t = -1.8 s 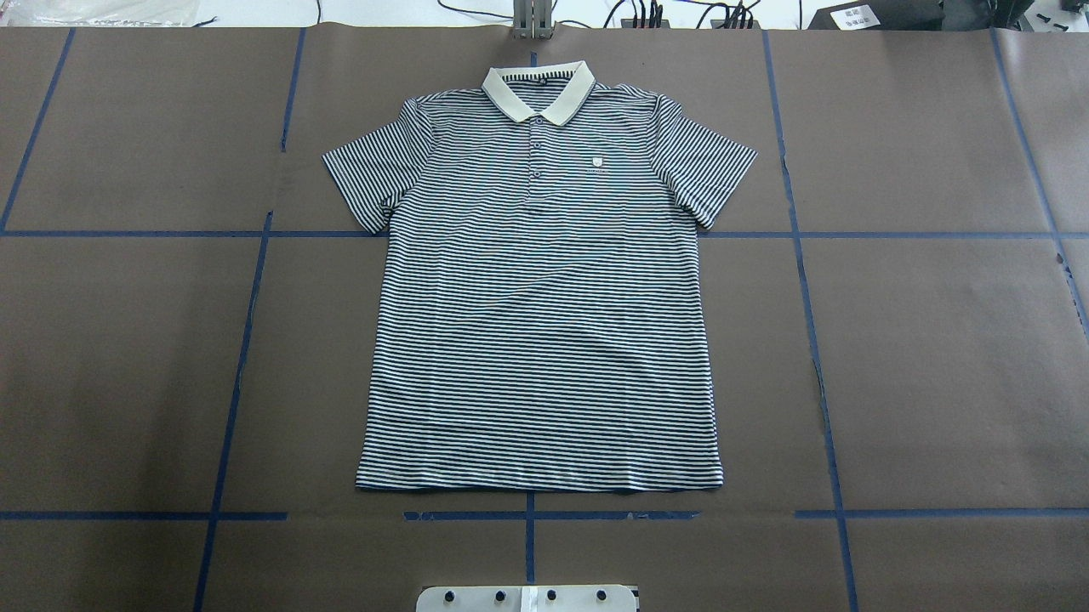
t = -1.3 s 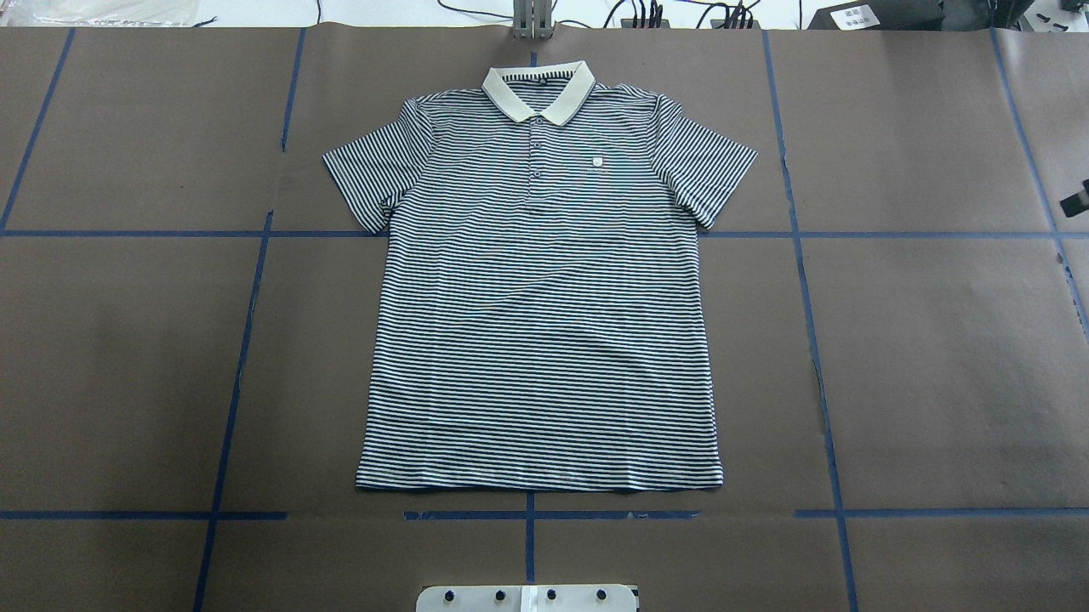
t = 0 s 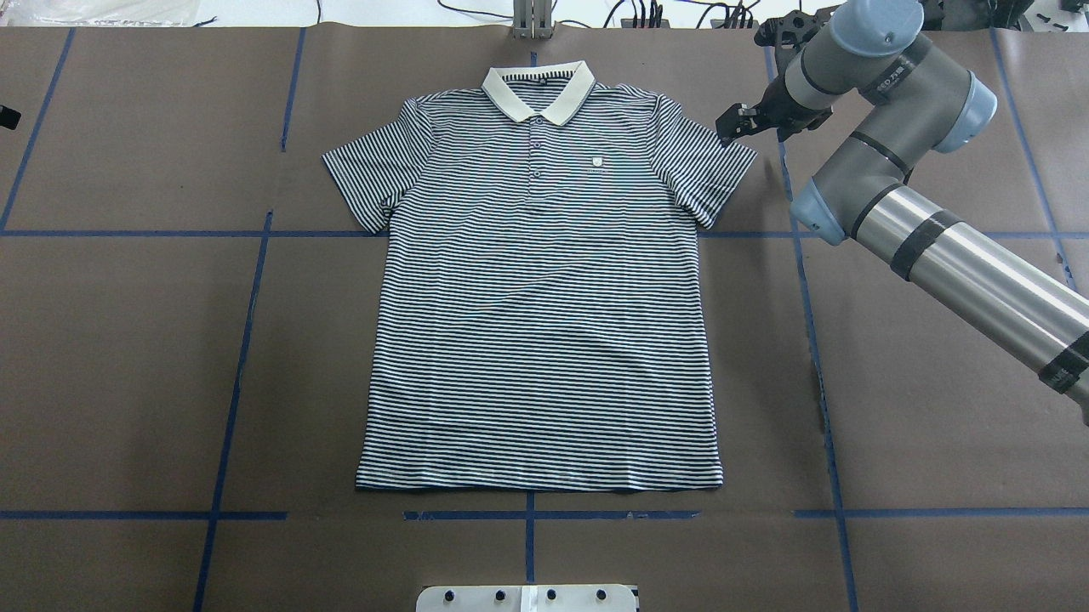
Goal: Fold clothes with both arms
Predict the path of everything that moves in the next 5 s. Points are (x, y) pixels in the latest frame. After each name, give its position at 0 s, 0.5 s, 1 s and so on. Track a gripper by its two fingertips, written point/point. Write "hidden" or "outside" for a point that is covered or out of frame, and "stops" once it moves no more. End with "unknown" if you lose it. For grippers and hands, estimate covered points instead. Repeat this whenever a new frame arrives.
robot's left gripper: outside/(15, 124) outside/(17, 118) outside/(16, 117) outside/(17, 116) outside/(18, 113) outside/(19, 111) outside/(21, 107) outside/(29, 98) (78, 79)/(140, 86) (216, 121)/(276, 114) (279, 149)/(333, 141)
robot's right gripper: (725, 141)/(777, 136) (725, 153)/(774, 148) (727, 160)/(770, 155) (731, 158)/(751, 156) (710, 139)/(711, 139) (645, 148)/(646, 148) (607, 158)/(609, 157) (583, 148)/(619, 145) (568, 125)/(626, 127) (617, 142)/(680, 145) (662, 171)/(726, 171)

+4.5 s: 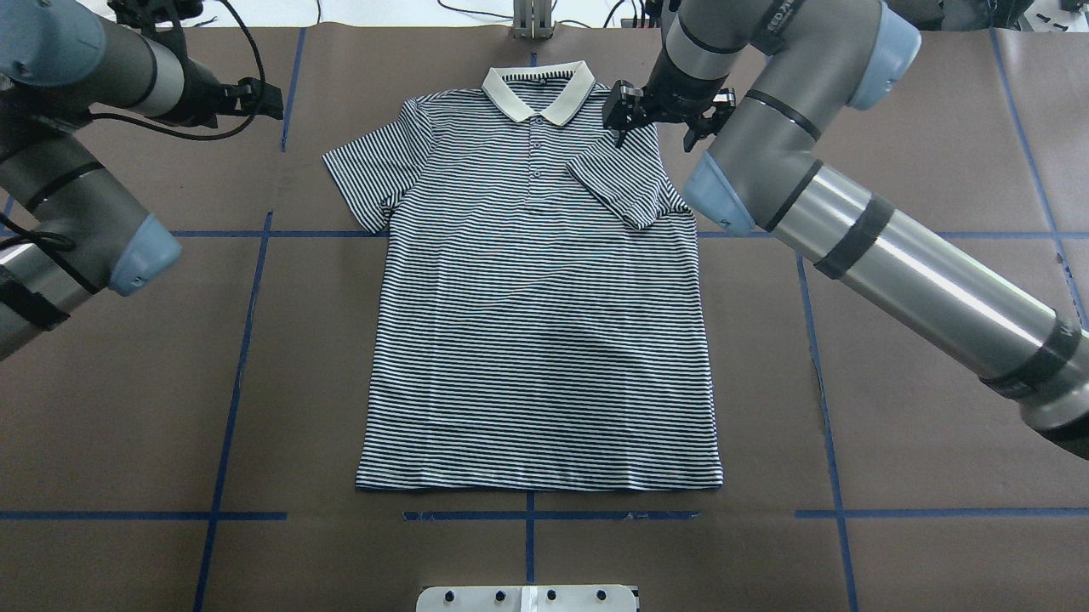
robot's left gripper: (216, 121)/(277, 114) (279, 149)/(334, 141) (305, 157)/(358, 151) (309, 155)/(358, 150) (323, 152)/(358, 148) (326, 150)/(357, 147) (308, 151)/(362, 148) (309, 153)/(358, 150) (326, 151)/(350, 149) (363, 130)/(364, 130) (441, 137)/(443, 136)
robot's right gripper: (618, 142)/(681, 146) (662, 171)/(726, 171) stops

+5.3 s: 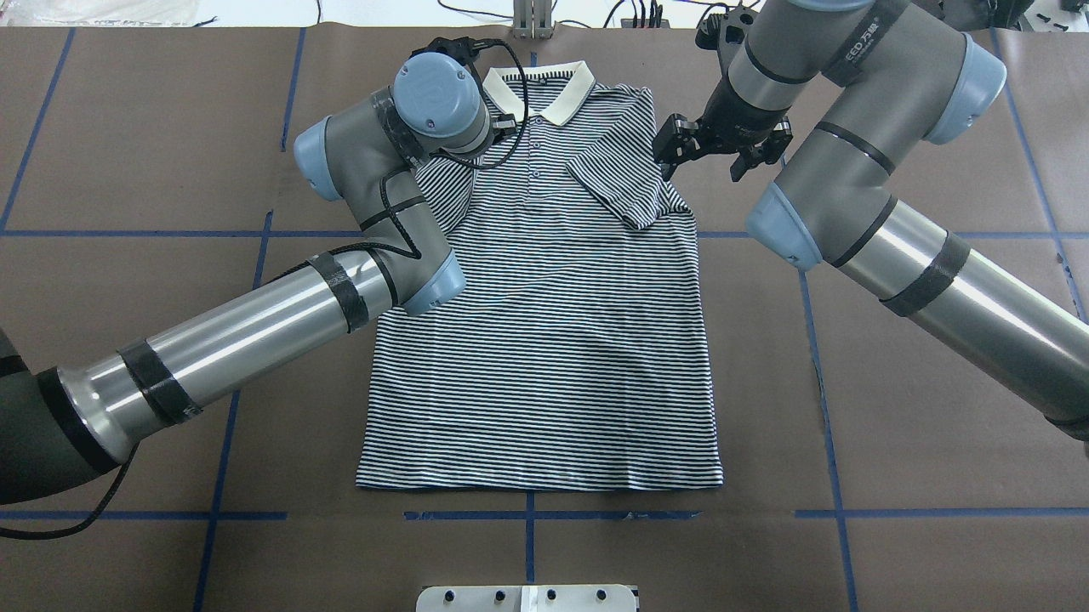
robot's left gripper: (479, 145)/(481, 145) (481, 140)/(491, 137) (475, 161)/(527, 149) (393, 194)/(459, 187) (369, 199)/(438, 193) (370, 197)/(440, 191) (370, 197)/(440, 191) (366, 199)/(436, 193) (368, 198)/(437, 192) (380, 277)/(445, 262) (347, 411)/(409, 386)
robot's right gripper: (666, 176)/(729, 176) (667, 176)/(730, 176) (676, 197)/(740, 199) (667, 311)/(733, 318) (661, 416)/(724, 429) (679, 444)/(742, 457) (689, 449)/(740, 459) (700, 459)/(724, 464) (709, 467)/(710, 467) (703, 462)/(703, 463) (695, 453)/(696, 453)

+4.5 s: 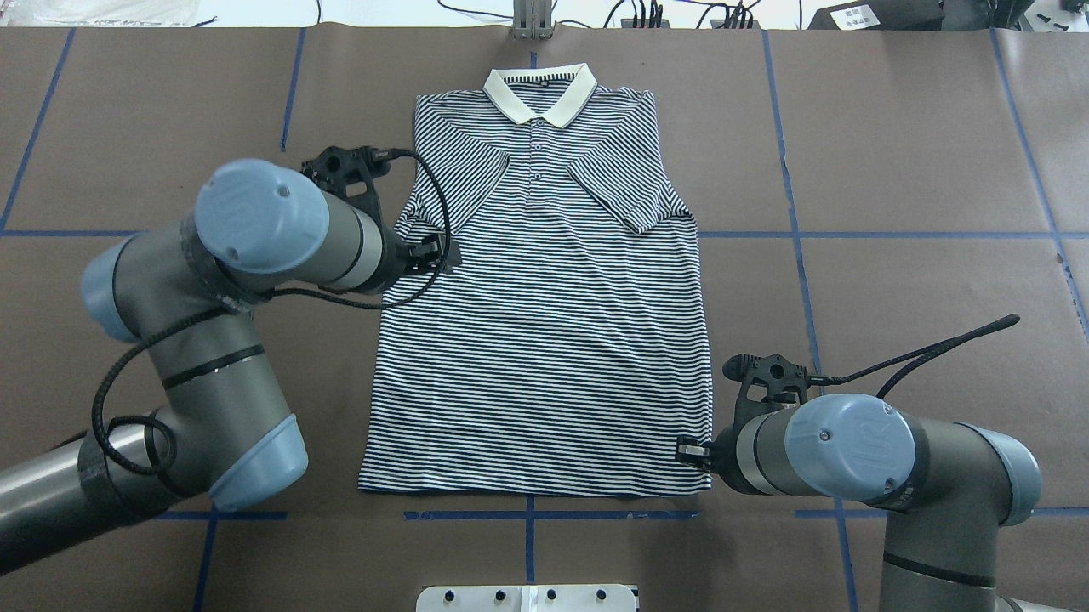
striped polo shirt: (541, 301) (541, 301) (541, 301) (541, 301) (541, 301) (540, 302) (539, 303) (539, 316) (543, 360) (544, 361) (541, 296)
robot's left gripper: (380, 278)/(446, 263) (347, 412)/(409, 387) (330, 473)/(392, 446) (335, 487)/(395, 461) (347, 496)/(393, 477) (368, 491)/(380, 486) (379, 485)/(380, 484) (377, 494)/(377, 494) (368, 586)/(369, 586) (352, 523)/(352, 523) (325, 381)/(326, 380)
robot's right gripper: (703, 462)/(703, 462) (695, 453)/(696, 453) (694, 449)/(695, 449) (694, 446)/(694, 446) (695, 445)/(696, 445) (696, 446)/(697, 446) (696, 446)/(696, 447) (694, 464)/(695, 464) (720, 536)/(721, 536) (716, 468)/(717, 468) (708, 297)/(709, 298)

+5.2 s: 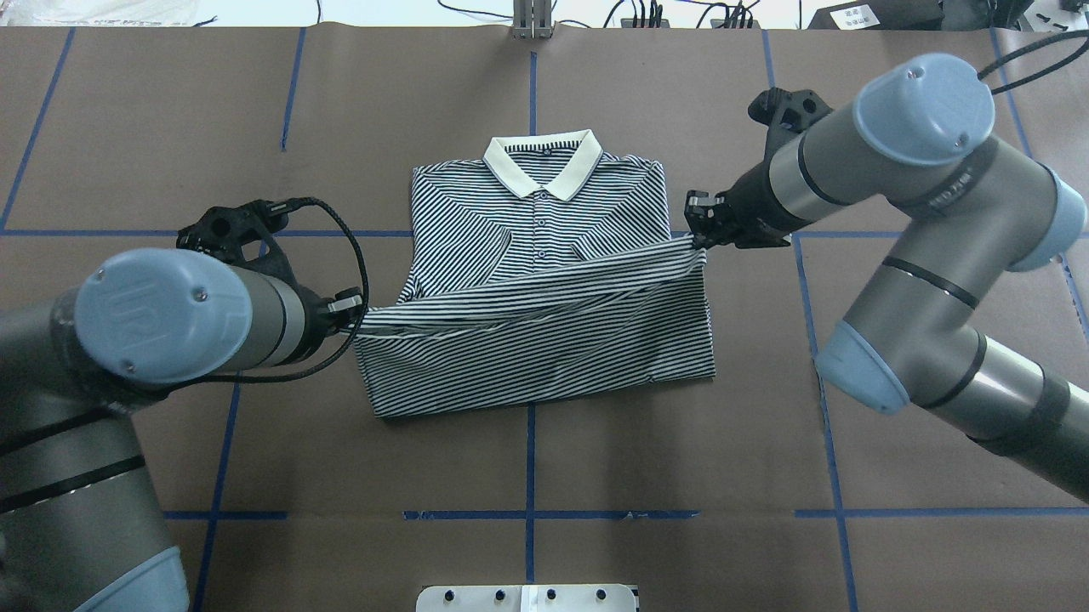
striped polo shirt: (538, 280) (536, 259) (540, 251) (541, 252) (541, 253) (541, 253) (541, 253) (541, 253) (541, 253) (541, 253) (582, 299)
robot's left gripper: (332, 319)/(332, 319) (344, 218)/(345, 217) (367, 185)/(368, 185) (370, 184)/(386, 175) (353, 190)/(407, 162) (358, 191)/(418, 164) stops
robot's right gripper: (695, 238)/(696, 238) (680, 158)/(680, 159) (675, 141)/(676, 141) (668, 142)/(669, 142) (651, 139)/(690, 151) (644, 190)/(701, 204) (664, 270)/(721, 281) (664, 299)/(715, 308) (678, 307)/(700, 311) (699, 313)/(699, 313) (724, 361)/(725, 361)

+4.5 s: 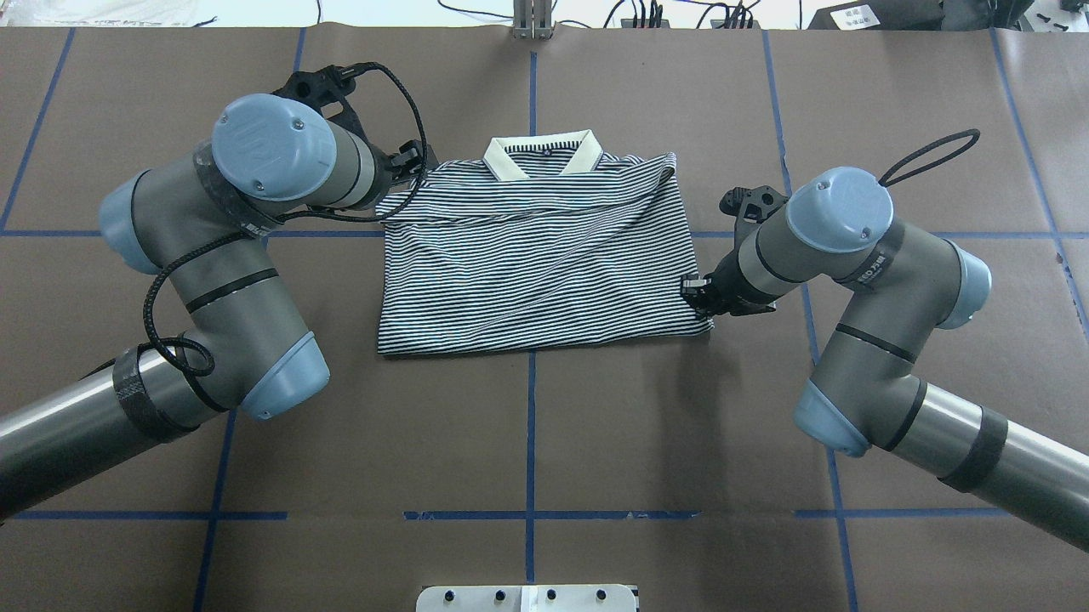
striped polo shirt: (541, 253) (582, 299) (623, 345) (654, 398) stops
robot's left gripper: (360, 199)/(420, 172) (359, 199)/(420, 172) (355, 201)/(416, 174) (362, 204)/(422, 178) (377, 223)/(438, 197) (393, 277)/(455, 250) (430, 407)/(487, 369) (440, 430)/(493, 392) (444, 427)/(494, 391) (452, 426)/(491, 398) (475, 413)/(477, 412)
robot's right gripper: (699, 313)/(700, 313) (725, 362)/(725, 362) (767, 471)/(767, 471) (797, 574)/(801, 573) (759, 556)/(818, 551) (728, 455)/(793, 454) (717, 367)/(779, 361) (705, 330)/(765, 327) stops

